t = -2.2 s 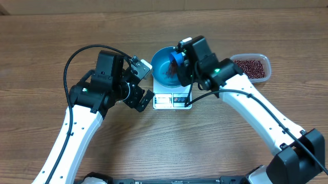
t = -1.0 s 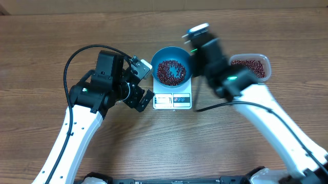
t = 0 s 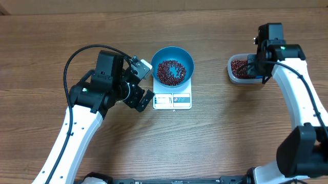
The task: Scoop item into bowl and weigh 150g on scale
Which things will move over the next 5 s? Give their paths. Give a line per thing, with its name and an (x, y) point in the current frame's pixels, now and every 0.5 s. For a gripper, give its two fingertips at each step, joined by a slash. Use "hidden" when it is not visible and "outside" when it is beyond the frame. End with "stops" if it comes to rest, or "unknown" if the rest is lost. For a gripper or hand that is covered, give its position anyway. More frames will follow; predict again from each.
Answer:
blue measuring scoop: (256, 70) hidden hidden (248, 70) (251, 69) (255, 63) (241, 59) (215, 58) (193, 61) (180, 64) (178, 68)
robot's right gripper: (259, 69)/(259, 69) (244, 74)/(244, 74) (242, 75)/(242, 75) (248, 74)/(248, 74) (256, 75)/(256, 75) (265, 71)/(265, 71) (257, 65)/(257, 65) (226, 67)/(226, 67) (201, 68)/(201, 68) (187, 70)/(187, 70) (183, 70)/(183, 70)

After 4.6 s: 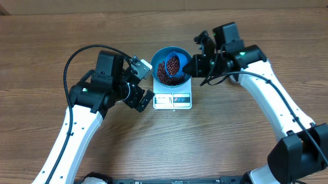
blue measuring scoop: (178, 65) (177, 68) (180, 64) (181, 56) (175, 53) (191, 50) (239, 43) (257, 55) (258, 66) (254, 70) (252, 69)
robot's right gripper: (185, 70)/(185, 70) (184, 69)/(184, 69) (185, 66)/(185, 66) (187, 61)/(187, 61) (181, 59)/(181, 59) (185, 55)/(185, 55) (247, 48)/(247, 48) (267, 56)/(267, 56) (261, 67)/(261, 67) (252, 70)/(252, 70) (241, 73)/(241, 73)

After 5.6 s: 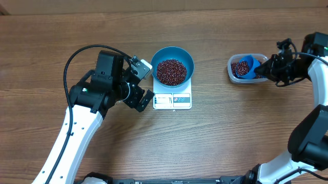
blue measuring scoop: (250, 67) (251, 67) (252, 67) (252, 66) (252, 66) (252, 66) (252, 66) (251, 65) (249, 63) (232, 62) (215, 61)
robot's right gripper: (255, 71)/(255, 71) (260, 71)/(260, 71) (260, 71)/(260, 71) (260, 71)/(260, 71) (260, 71)/(260, 71) (260, 71)/(260, 71) (259, 71)/(259, 71) (260, 70)/(260, 70) (258, 68)/(258, 68) (254, 66)/(254, 66) (230, 66)/(230, 66)

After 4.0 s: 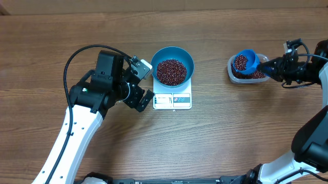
blue measuring scoop: (249, 63) (232, 62) (215, 61) (199, 61) (189, 64) (180, 65) (177, 60) (181, 59) (181, 59) (181, 55) (177, 57)
robot's right gripper: (258, 68)/(258, 68) (254, 66)/(254, 66) (230, 66)/(230, 66) (210, 63)/(210, 63) (196, 66)/(196, 66) (188, 68)/(188, 68) (183, 63)/(183, 63) (186, 61)/(186, 61) (186, 61)/(186, 61) (187, 58)/(187, 58) (184, 60)/(184, 60)

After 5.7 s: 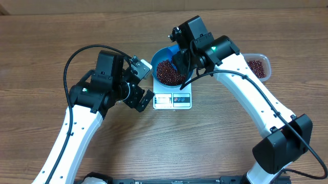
blue measuring scoop: (175, 58) (177, 57) (179, 55) (217, 50) (250, 54) (260, 65) (245, 48) (200, 46) (186, 54) (183, 62) (180, 64)
robot's right gripper: (181, 61)/(181, 61) (182, 60)/(182, 60) (185, 58)/(185, 58) (219, 49)/(219, 49) (263, 60)/(263, 60) (259, 62)/(259, 62) (247, 52)/(247, 52) (205, 47)/(205, 47) (187, 57)/(187, 57) (185, 60)/(185, 60) (181, 63)/(181, 63)

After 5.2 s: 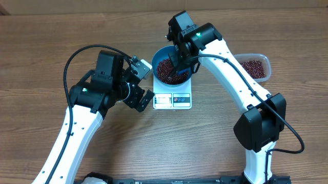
blue measuring scoop: (179, 64) (173, 65) (177, 63) (179, 57) (182, 55) (181, 60) (180, 59) (181, 58) (180, 57) (175, 59) (172, 59)
robot's right gripper: (180, 63)/(180, 63) (176, 66)/(176, 66) (182, 63)/(182, 63) (189, 56)/(189, 56) (191, 54)/(191, 54) (189, 58)/(189, 58) (187, 58)/(187, 58) (187, 57)/(187, 57) (187, 57)/(187, 57) (183, 58)/(183, 58) (184, 58)/(184, 58)

